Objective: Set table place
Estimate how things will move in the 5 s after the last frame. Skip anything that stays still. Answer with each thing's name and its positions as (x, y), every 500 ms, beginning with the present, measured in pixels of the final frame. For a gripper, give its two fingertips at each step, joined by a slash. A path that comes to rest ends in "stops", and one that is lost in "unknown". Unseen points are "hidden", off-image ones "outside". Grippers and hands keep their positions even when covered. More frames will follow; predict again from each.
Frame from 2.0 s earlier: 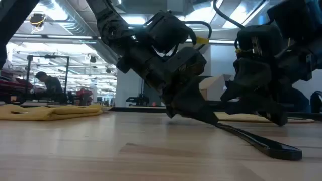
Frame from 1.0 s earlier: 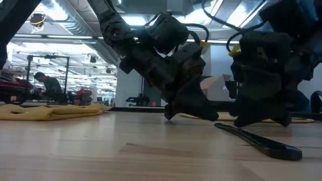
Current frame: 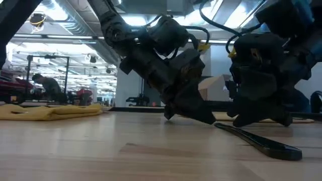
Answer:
black plastic knife: (262, 142) (262, 142) (262, 142) (262, 142) (262, 142) (262, 142) (262, 142) (262, 142) (264, 142) (267, 143) (270, 143)
left gripper: (214, 123)/(208, 119) (216, 122)/(210, 118) (218, 120)/(212, 117) (220, 120)/(214, 117) (219, 122)/(213, 119) stops
right gripper: (234, 125)/(228, 115) (234, 125)/(228, 115) (234, 125)/(227, 115) (233, 125)/(227, 115) (233, 125)/(226, 114) (232, 125)/(225, 114) (231, 125)/(224, 114) (229, 124)/(221, 114) stops

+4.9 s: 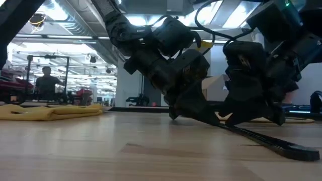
black plastic knife: (270, 143) (270, 143) (270, 143) (270, 143) (269, 142) (266, 141) (259, 140) (258, 139) (256, 139) (254, 138) (253, 137)
left gripper: (218, 125)/(212, 121) (221, 122)/(215, 119) (225, 122)/(219, 119) (224, 122)/(218, 119) (220, 124)/(215, 120) (217, 125)/(211, 121) (210, 120)/(205, 116) (204, 121)/(200, 118) (203, 123)/(198, 119) stops
right gripper: (226, 125)/(219, 115) (226, 125)/(219, 115) (226, 125)/(219, 115) (227, 124)/(220, 115) (227, 124)/(221, 116) (227, 124)/(221, 116) (227, 124)/(221, 116) (227, 124)/(220, 114) (225, 123)/(219, 113) (223, 123)/(217, 113) (217, 119)/(214, 114)

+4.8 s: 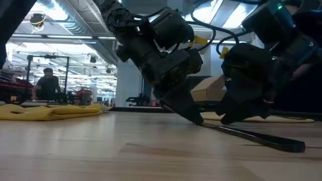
black plastic knife: (253, 137) (253, 137) (254, 137) (254, 137) (254, 137) (254, 137) (254, 137) (257, 136) (262, 136) (267, 135) (262, 127)
right gripper: (222, 123)/(216, 113) (209, 113)/(210, 117) (199, 105)/(205, 120) (200, 105)/(208, 121) (200, 104)/(209, 120) (199, 105)/(207, 121) (199, 106)/(206, 121) (200, 109)/(206, 122) (201, 113)/(206, 122) (201, 113)/(206, 122) (202, 118)/(206, 122)

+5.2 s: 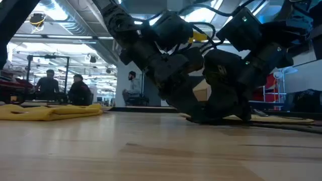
black plastic knife: (260, 126) (259, 124) (267, 120) (274, 113) (276, 111) (277, 112) (276, 114) (276, 114) stops
left gripper: (206, 123)/(201, 120) (203, 84)/(198, 82) (209, 78)/(203, 77) (211, 75)/(205, 74) (212, 73)/(206, 73) (212, 73)/(205, 73) (210, 73)/(204, 73) (206, 78)/(200, 77) stops
right gripper: (202, 118)/(205, 122) (198, 120)/(202, 122) (215, 118)/(218, 120) (227, 107)/(230, 109) (234, 102)/(238, 105) (240, 102)/(243, 104) (242, 107)/(246, 108) (243, 112)/(247, 112) (238, 113)/(247, 112) (239, 103)/(247, 103) (255, 101)/(261, 101)

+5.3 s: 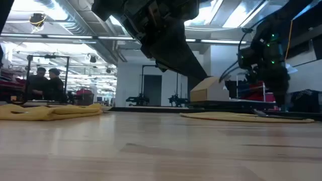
right gripper: (278, 106)/(282, 105) (286, 116)/(290, 115) (277, 112)/(280, 111) (268, 107)/(271, 107) (256, 105)/(260, 105) (248, 110)/(251, 109) (247, 112)/(251, 111) (246, 113)/(250, 112) (245, 113)/(249, 112) (244, 113)/(248, 112) (243, 115)/(247, 114)

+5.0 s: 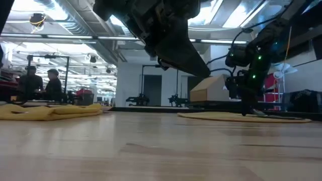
left gripper: (209, 76)/(203, 75) (209, 76)/(203, 76) (209, 76)/(203, 76) (209, 76)/(203, 76) (209, 76)/(203, 76) (209, 76)/(203, 76) (209, 79)/(204, 78) (217, 88)/(212, 87) (218, 109)/(214, 107) (211, 118)/(207, 115) (206, 119)/(202, 116)
right gripper: (243, 115)/(247, 114) (243, 115)/(247, 114) (244, 114)/(247, 114) (244, 114)/(248, 114) (245, 114)/(248, 113) (245, 113)/(249, 113) (243, 102)/(246, 102) (243, 84)/(246, 83) (242, 75)/(245, 74) stops

